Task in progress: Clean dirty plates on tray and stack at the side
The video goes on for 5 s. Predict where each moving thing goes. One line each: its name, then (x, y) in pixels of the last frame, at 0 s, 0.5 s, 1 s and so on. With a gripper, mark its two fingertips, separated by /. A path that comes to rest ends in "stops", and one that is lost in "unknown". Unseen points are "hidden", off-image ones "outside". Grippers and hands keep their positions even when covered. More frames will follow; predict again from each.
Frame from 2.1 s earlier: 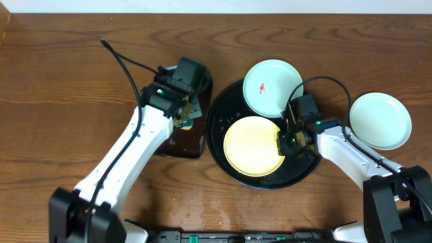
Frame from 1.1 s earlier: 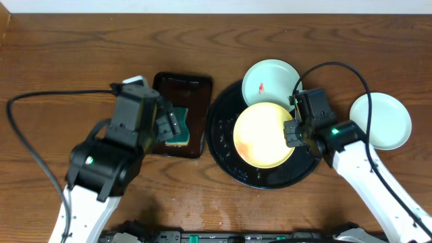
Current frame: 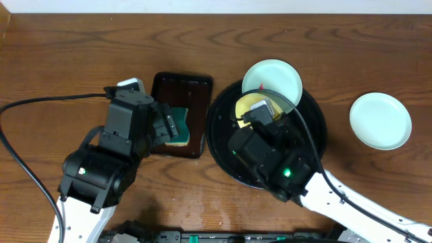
yellow plate: (261, 115) (261, 116) (263, 117) (263, 116) (262, 114) (263, 112) (270, 112) (300, 113) (351, 117) (382, 120) (383, 120)
robot's right gripper: (284, 114)/(284, 114) (279, 115)/(279, 115) (280, 114)/(280, 114) (281, 114)/(281, 114) (280, 114)/(280, 114) (277, 108)/(277, 108) (283, 113)/(283, 113) (363, 105)/(363, 105) (415, 135)/(415, 135) (393, 99)/(405, 112) (298, 89)/(316, 88)

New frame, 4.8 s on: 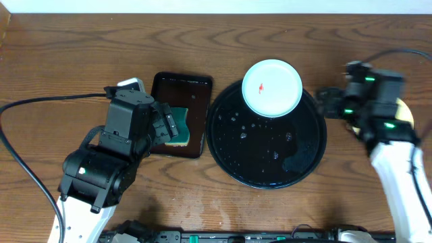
pale green plate: (273, 88) (272, 89) (272, 95) (275, 120) (267, 136) stops
robot's left gripper: (145, 109)/(178, 102) (146, 109)/(178, 102) (146, 109)/(178, 102) (146, 109)/(178, 102) (146, 109)/(179, 102) (162, 119)/(189, 114) (186, 135)/(191, 135) (178, 122)/(198, 119) (178, 116)/(192, 114) (174, 122)/(193, 119) (187, 124)/(188, 124)
robot's right gripper: (322, 91)/(339, 93) (294, 89)/(310, 88) (301, 93)/(301, 93) (304, 122)/(304, 122) (288, 128)/(301, 128) (287, 126)/(299, 125) (287, 129)/(299, 128) stops

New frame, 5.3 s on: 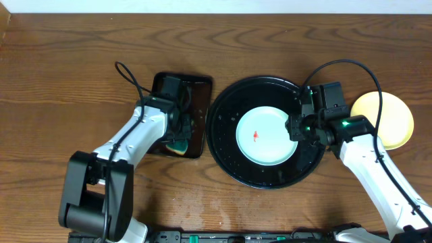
green and yellow sponge: (179, 136) (203, 116) (246, 122) (251, 125) (255, 128) (258, 130) (254, 131) (249, 132) (263, 131) (256, 134) (238, 131)
robot's left gripper: (185, 128)/(187, 127) (209, 106)/(210, 106) (253, 116)/(255, 116) (274, 134)/(275, 134) (246, 129)/(247, 129) (275, 132)/(276, 132) (277, 141)/(278, 141) (242, 131)/(244, 131) (274, 127)/(276, 127) (282, 139)/(284, 139) (241, 129)/(243, 129)
robot's right gripper: (287, 125)/(297, 124) (290, 135)/(299, 135) (295, 134)/(295, 134) (295, 134)/(295, 134) (292, 135)/(292, 135) stops

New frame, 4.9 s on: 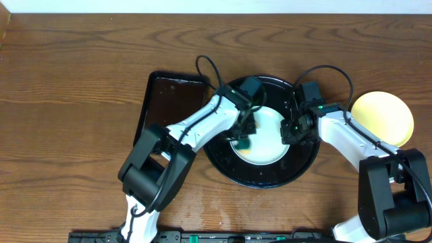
pale green plate: (260, 135) (260, 135) (260, 135) (261, 138) (263, 137) (271, 119) (265, 116) (267, 118) (272, 117) stops
green and yellow sponge: (245, 134) (217, 122) (191, 112) (178, 120) (167, 126) stops
robot's left gripper: (250, 133)/(251, 133) (238, 123)/(240, 123) (184, 94)/(185, 94) (168, 110)/(180, 109) (153, 101)/(182, 96) stops
robot's right gripper: (289, 137)/(289, 137) (289, 137)/(289, 137) (289, 137)/(289, 137) (289, 136)/(289, 136) (294, 132)/(294, 132) (302, 111)/(302, 111) (290, 113)/(290, 113) (287, 115)/(287, 115) (291, 114)/(291, 114) (291, 114)/(291, 114) (287, 112)/(287, 112)

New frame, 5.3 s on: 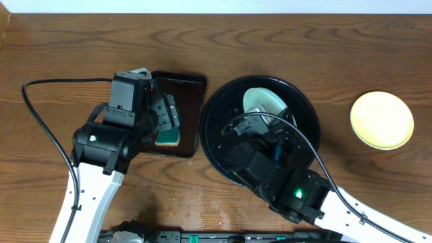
pale green plate: (270, 113) (294, 110) (351, 105) (376, 108) (380, 115) (383, 119) stops
robot's right gripper: (288, 110)/(288, 110) (300, 115)/(300, 115) (363, 115)/(363, 115) (412, 138)/(412, 138) (396, 99)/(407, 112) (321, 127)/(355, 120) (316, 141)/(350, 134) (312, 152)/(351, 140) (308, 143)/(346, 134) stops

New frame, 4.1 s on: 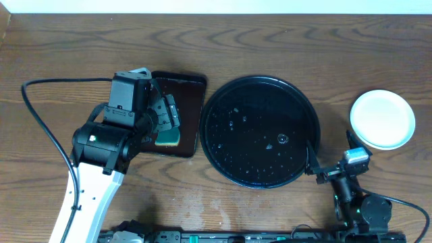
robot's left gripper: (151, 101)/(182, 96) (151, 101)/(182, 96) (147, 101)/(179, 95) (101, 105)/(135, 101) (119, 131)/(149, 131) (126, 132)/(155, 132) stops

